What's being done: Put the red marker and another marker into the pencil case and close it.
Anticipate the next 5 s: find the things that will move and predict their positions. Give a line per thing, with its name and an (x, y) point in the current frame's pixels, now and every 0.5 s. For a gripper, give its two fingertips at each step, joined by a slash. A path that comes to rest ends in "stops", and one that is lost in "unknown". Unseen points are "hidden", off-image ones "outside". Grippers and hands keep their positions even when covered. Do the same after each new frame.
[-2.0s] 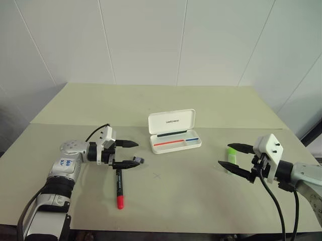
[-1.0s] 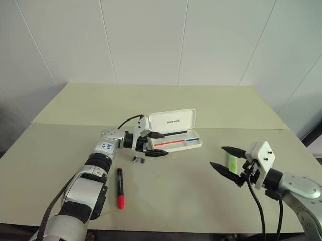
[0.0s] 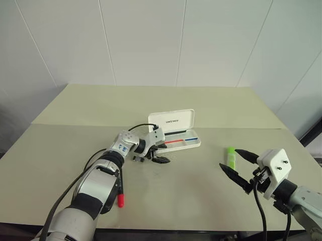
white pencil case: (174, 132) (174, 132) (174, 121) (178, 142) (184, 161) stops
left gripper: (168, 147)/(170, 161) (168, 149)/(169, 152) (164, 141)/(166, 145) (164, 162)/(165, 166) (168, 181)/(169, 186) (171, 181)/(171, 194) (168, 167)/(169, 193) (147, 155)/(155, 175) (119, 164)/(137, 173) (106, 176)/(129, 180) (117, 177)/(123, 178)
right gripper: (234, 150)/(219, 163) (235, 143)/(220, 157) (238, 147)/(226, 163) (240, 151)/(231, 169) (243, 152)/(234, 170) (241, 152)/(232, 170) (238, 151)/(230, 168) (233, 150)/(228, 167) (231, 152)/(229, 170) (228, 152)/(228, 170) (228, 150)/(227, 168)

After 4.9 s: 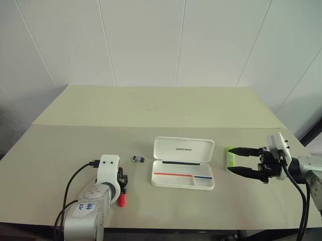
black marker with red cap: (120, 188) (114, 183) (128, 134) (171, 152) (183, 165) (181, 169) (181, 169) (181, 169) (181, 169) (178, 169) (177, 169)
green highlighter: (231, 160) (231, 160) (231, 160) (231, 160) (231, 160) (231, 160) (231, 160) (231, 160) (231, 160) (228, 159) (225, 157)
left gripper: (118, 179)/(124, 179) (114, 172)/(120, 174) (134, 124)/(139, 128) (182, 146)/(184, 153) (194, 162)/(195, 169) (195, 157)/(195, 176) (191, 155)/(191, 179) (171, 159)/(168, 186) (149, 156)/(144, 185) (141, 154)/(136, 183) (141, 154)/(136, 183)
right gripper: (228, 151)/(227, 168) (228, 150)/(226, 167) (228, 152)/(227, 169) (242, 157)/(237, 175) (256, 165)/(248, 183) (257, 165)/(248, 182) (252, 160)/(240, 175) (247, 156)/(228, 161) (245, 157)/(224, 161) (237, 159)/(222, 162) (231, 156)/(221, 158)

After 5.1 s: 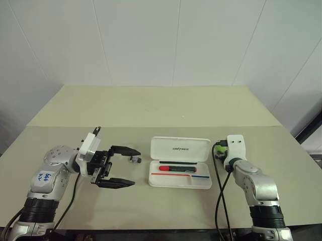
green highlighter: (224, 157) (235, 123) (193, 132) (172, 170) (167, 175) (166, 178) (166, 178) (167, 178) (167, 179) (168, 180) (170, 179)
left gripper: (141, 154)/(136, 183) (140, 153)/(135, 182) (134, 155)/(129, 184) (125, 158)/(122, 186) (125, 159)/(122, 188) (125, 159)/(122, 187) (127, 158)/(124, 187) (128, 157)/(125, 186) (128, 155)/(126, 183) (126, 152)/(129, 175) (122, 148)/(134, 162)
right gripper: (229, 155)/(220, 157) (237, 117)/(228, 123) (190, 125)/(184, 134) (166, 163)/(165, 174) (163, 169)/(161, 180) (162, 168)/(160, 189) (163, 167)/(162, 188) (165, 171)/(164, 191) (166, 171)/(165, 191) (172, 165)/(172, 185) (184, 156)/(182, 177)

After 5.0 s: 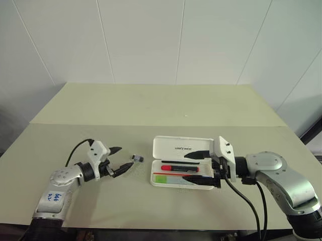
small grey and black eraser: (138, 158) (138, 158) (138, 158) (138, 158) (139, 159) (141, 155) (148, 134) (184, 130) (207, 158) (208, 176) (206, 178)
left gripper: (122, 148)/(134, 162) (132, 148)/(140, 164) (136, 149)/(136, 167) (138, 152)/(138, 170) (138, 155)/(139, 163) (139, 152)/(140, 158) (146, 132)/(148, 138) (181, 127)/(183, 134) (204, 155)/(205, 161) (204, 173)/(206, 179) (203, 171)/(205, 183)
right gripper: (184, 156)/(182, 177) (191, 156)/(188, 175) (195, 154)/(191, 174) (199, 154)/(194, 175) (200, 154)/(196, 174) (201, 153)/(196, 174) (216, 153)/(213, 174) (246, 164)/(246, 186) (256, 172)/(256, 193) (259, 173)/(258, 194) (259, 171)/(257, 192)

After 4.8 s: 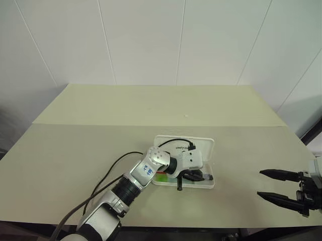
white pencil case: (183, 162) (183, 162) (183, 162) (183, 162) (183, 162) (183, 165) (184, 172) stops
left gripper: (203, 174)/(205, 180) (202, 167)/(207, 188) (185, 134)/(187, 159) (173, 135)/(174, 152) (161, 136)/(161, 144) (155, 144)/(155, 147) (158, 160)/(158, 163) (163, 166)/(163, 169) (168, 157)/(168, 160) (164, 144)/(163, 149) (144, 145)/(143, 159)
right gripper: (259, 172)/(257, 193) (260, 170)/(257, 190) (254, 165)/(251, 185) (251, 157)/(249, 176) (248, 149)/(247, 168) (245, 145)/(245, 164) (243, 146)/(243, 165) stops

